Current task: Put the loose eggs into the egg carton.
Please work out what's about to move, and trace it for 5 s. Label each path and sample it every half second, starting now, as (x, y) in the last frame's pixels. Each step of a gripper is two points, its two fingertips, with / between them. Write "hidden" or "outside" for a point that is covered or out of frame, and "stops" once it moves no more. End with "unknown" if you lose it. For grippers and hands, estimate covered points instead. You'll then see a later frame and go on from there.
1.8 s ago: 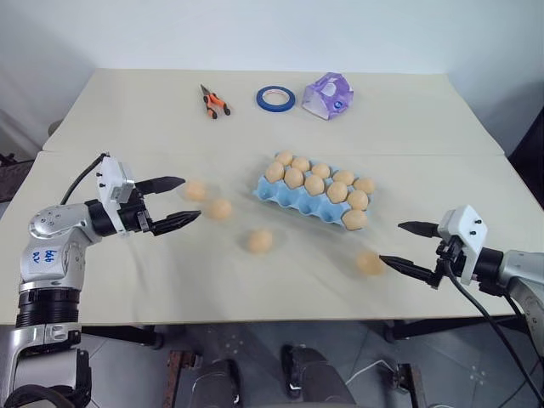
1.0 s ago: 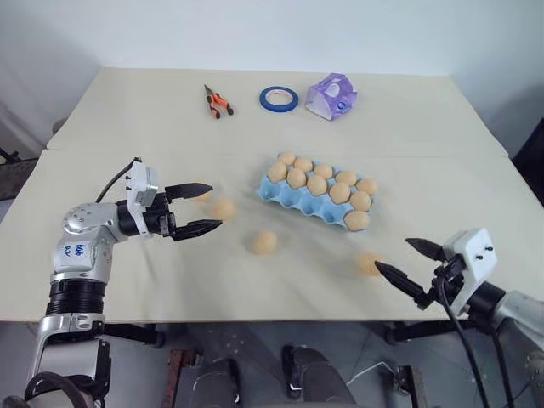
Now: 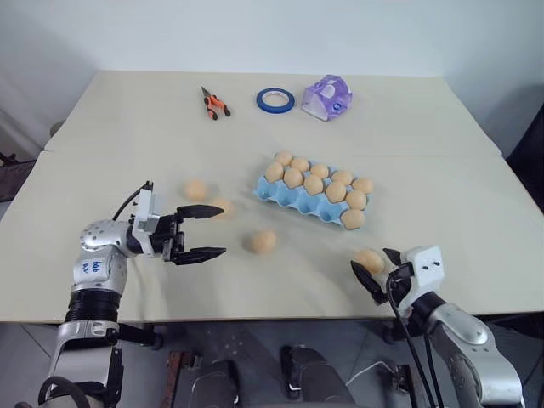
brown egg: (369, 261) (371, 256) (350, 236) (329, 217) (322, 209) (322, 210) (327, 211) (330, 211) (332, 211) (335, 212) (338, 212)
brown egg: (264, 241) (264, 243) (261, 244) (258, 245) (258, 245) (258, 245) (261, 245) (264, 243) (280, 228) (296, 212) (312, 199)
left gripper: (224, 211)/(227, 250) (196, 213)/(204, 252) (186, 212)/(197, 248) (175, 210)/(190, 245) (170, 204)/(188, 240) (154, 199)/(173, 229) (190, 204)/(208, 240) (251, 224)/(275, 252) (271, 211)/(293, 235) (291, 199)/(310, 218) (310, 185)/(330, 203)
right gripper: (382, 248)/(350, 260) (381, 248)/(359, 253) (362, 222)/(337, 233) (343, 196)/(316, 214) (334, 182)/(308, 206) (370, 235)/(351, 269) (379, 243)/(367, 284) (391, 235)/(381, 275) stops

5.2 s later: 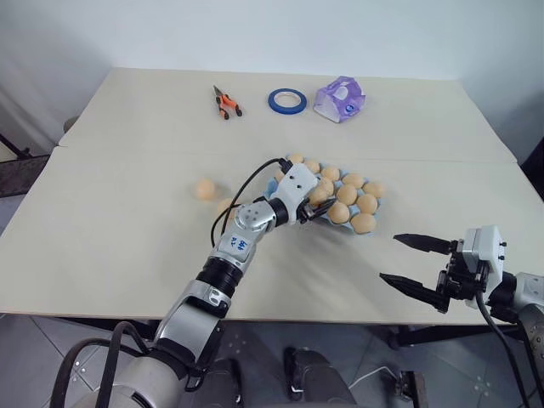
brown egg: (317, 195) (315, 206) stops
brown egg: (229, 208) (230, 209) (229, 207) (227, 209) (229, 208) (231, 208) (234, 210) (288, 180) (298, 182) (296, 195) (293, 196)
brown egg: (205, 190) (205, 190) (205, 190) (203, 190) (205, 190) (204, 189) (201, 188) (203, 195) (203, 199) (202, 202) (195, 201)
left gripper: (316, 180)/(336, 199) (310, 178)/(333, 207) (221, 208)/(241, 236) (192, 225)/(213, 248) (211, 195)/(235, 217) (226, 192)/(250, 212) (235, 200)/(250, 211) (293, 169)/(307, 184) (303, 171)/(316, 189) (299, 158)/(318, 188) (199, 161)/(223, 190)
right gripper: (393, 237)/(379, 274) (393, 235)/(379, 272) (382, 229)/(370, 268) (375, 226)/(364, 266) (372, 225)/(360, 263) (373, 228)/(361, 266) (374, 229)/(361, 265) (377, 225)/(363, 262) stops

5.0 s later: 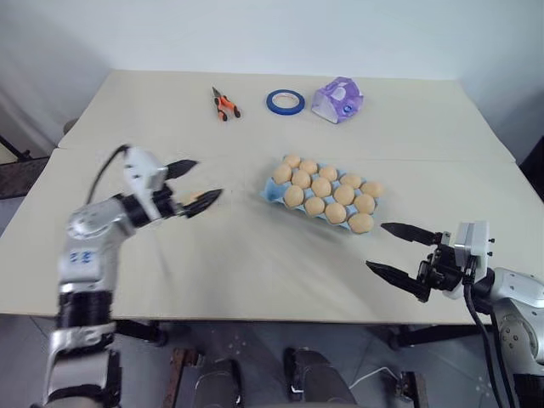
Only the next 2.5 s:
brown egg: (195, 201) (207, 201) (204, 200) (202, 199) (231, 168) (262, 178)
left gripper: (199, 161)/(223, 190) (123, 213)/(150, 235) (185, 178)/(208, 199) (206, 186)/(222, 202) (233, 158)/(252, 173) (264, 167)/(280, 185)
right gripper: (380, 224)/(366, 262) (374, 219)/(362, 256) (371, 218)/(360, 254) (375, 221)/(361, 256) (377, 222)/(362, 257) (382, 228)/(365, 262)

